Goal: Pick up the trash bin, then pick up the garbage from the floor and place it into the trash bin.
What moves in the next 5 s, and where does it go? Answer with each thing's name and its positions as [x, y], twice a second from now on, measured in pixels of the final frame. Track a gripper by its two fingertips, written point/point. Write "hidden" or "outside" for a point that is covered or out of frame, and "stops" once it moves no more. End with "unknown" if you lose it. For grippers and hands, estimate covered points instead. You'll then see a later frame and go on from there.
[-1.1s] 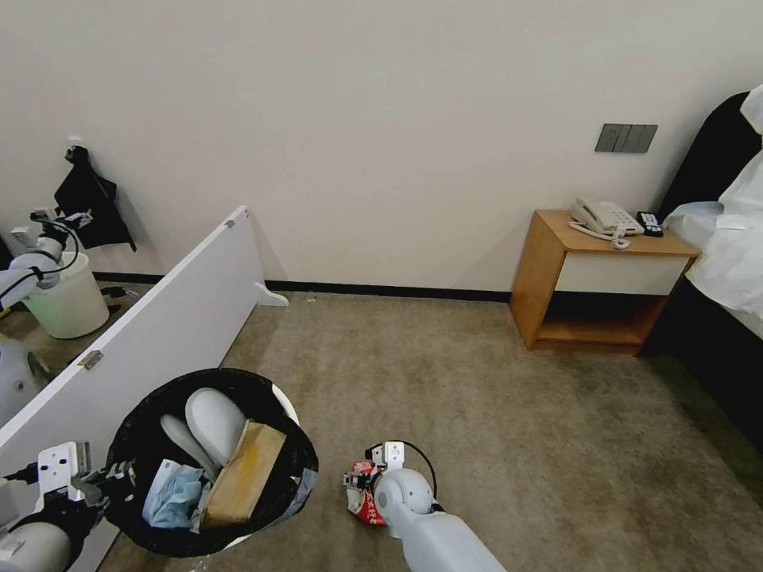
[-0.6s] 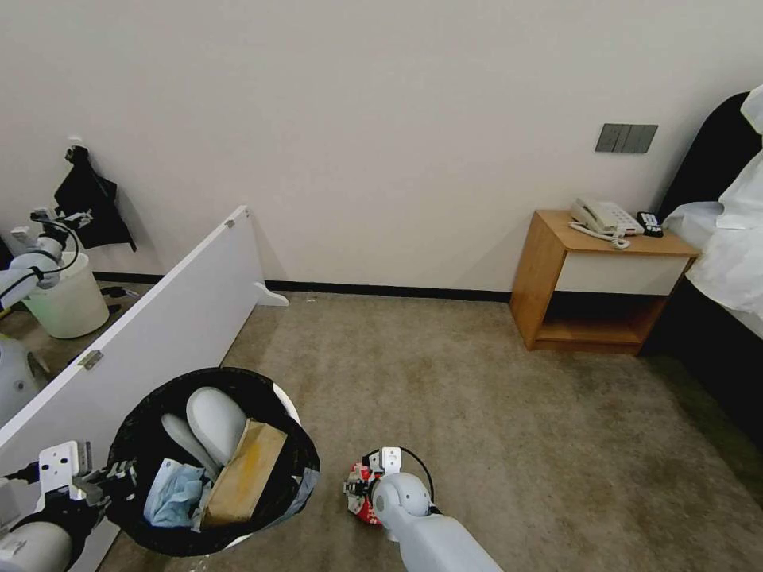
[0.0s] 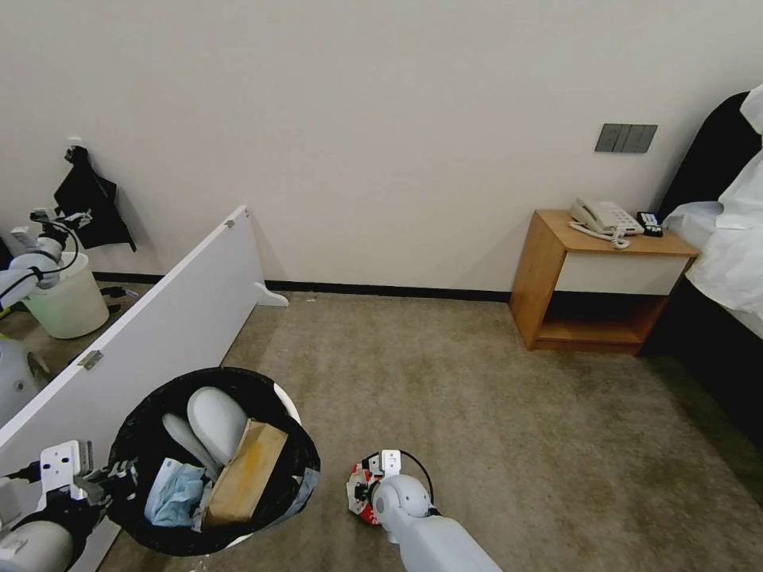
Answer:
white trash bin with black liner: [215, 462] [217, 462] [224, 461] [240, 460] [255, 454] [252, 449] [251, 448] [253, 450] [256, 454] stops
crushed red and white paper cup: [371, 493] [373, 485] [384, 424] [376, 317] [300, 248] [217, 319] [212, 383] [236, 412] [249, 426] [248, 436] [247, 446]
robot's left gripper: [135, 454]/[137, 454] [136, 454]/[138, 453] [149, 451]/[151, 451] [176, 446]/[178, 445] [192, 435]/[194, 434] [186, 431]/[188, 431] [187, 428]/[188, 428] [188, 430]/[190, 429] [191, 434]/[193, 433] stops
robot's right gripper: [369, 490]/[360, 490] [366, 490]/[365, 490] [380, 427]/[379, 427] [395, 308]/[395, 308] [306, 253]/[306, 253] [210, 317]/[210, 317] [226, 394]/[225, 394] [245, 416]/[245, 416] [256, 428]/[255, 429] [265, 431]/[240, 445] [274, 421]/[223, 453]

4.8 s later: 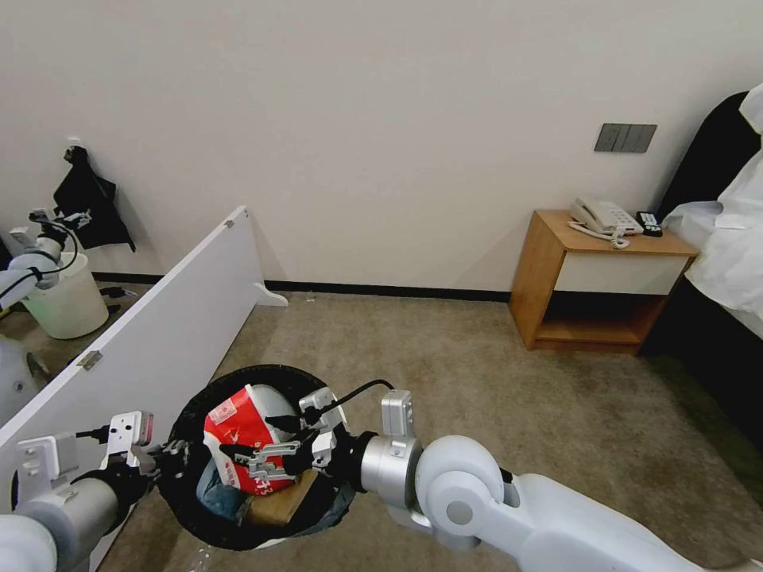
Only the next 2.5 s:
white trash bin with black liner: [256, 458] [259, 458] [262, 458] [265, 459] [269, 449] [274, 439]
crushed red and white paper cup: [249, 441] [245, 454] [240, 467] [236, 480] [241, 469] [245, 458]
robot's left gripper: [194, 437]/[196, 437] [194, 439]/[196, 439] [191, 441]/[193, 441] [195, 444]/[197, 444] [204, 432]/[206, 432] [210, 415]/[212, 415]
robot's right gripper: [270, 425]/[227, 452] [272, 409]/[221, 444] [396, 283]/[351, 294] [566, 325]/[511, 328] [618, 376]/[549, 376] [613, 375]/[542, 376]

